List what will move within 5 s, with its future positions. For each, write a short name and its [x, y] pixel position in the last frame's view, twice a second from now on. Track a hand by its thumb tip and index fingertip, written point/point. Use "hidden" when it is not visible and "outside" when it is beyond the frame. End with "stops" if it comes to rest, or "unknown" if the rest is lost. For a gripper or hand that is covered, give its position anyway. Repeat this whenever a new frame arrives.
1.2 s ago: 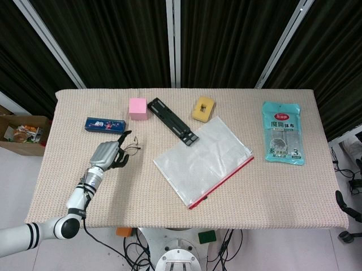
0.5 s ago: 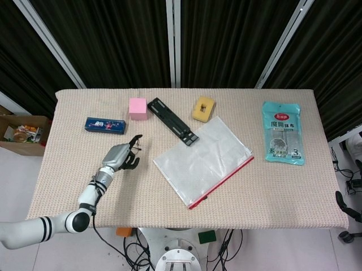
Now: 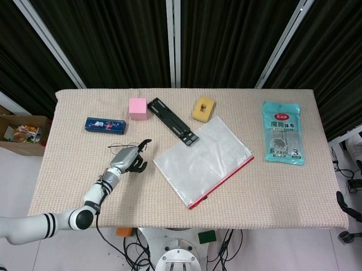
thin wire-frame eyeglasses: [127, 148] [132, 145] stops
left robot hand: [146, 162]/[151, 140] [140, 157]/[144, 134] [134, 157]/[138, 133] [141, 168]/[147, 144] [145, 167]/[151, 145] [137, 160]/[141, 138] [140, 159]/[144, 137] [139, 157]/[145, 136] [119, 156]/[128, 134] [113, 157]/[122, 135] [115, 157]/[124, 136]
right robot hand: [339, 192]/[358, 161] [337, 192]/[356, 160] [336, 191]/[354, 160] [336, 191]/[351, 160] [337, 190]/[351, 160] [335, 190]/[349, 160] [335, 191]/[348, 161] [334, 192]/[348, 162] [333, 192]/[347, 162] stops

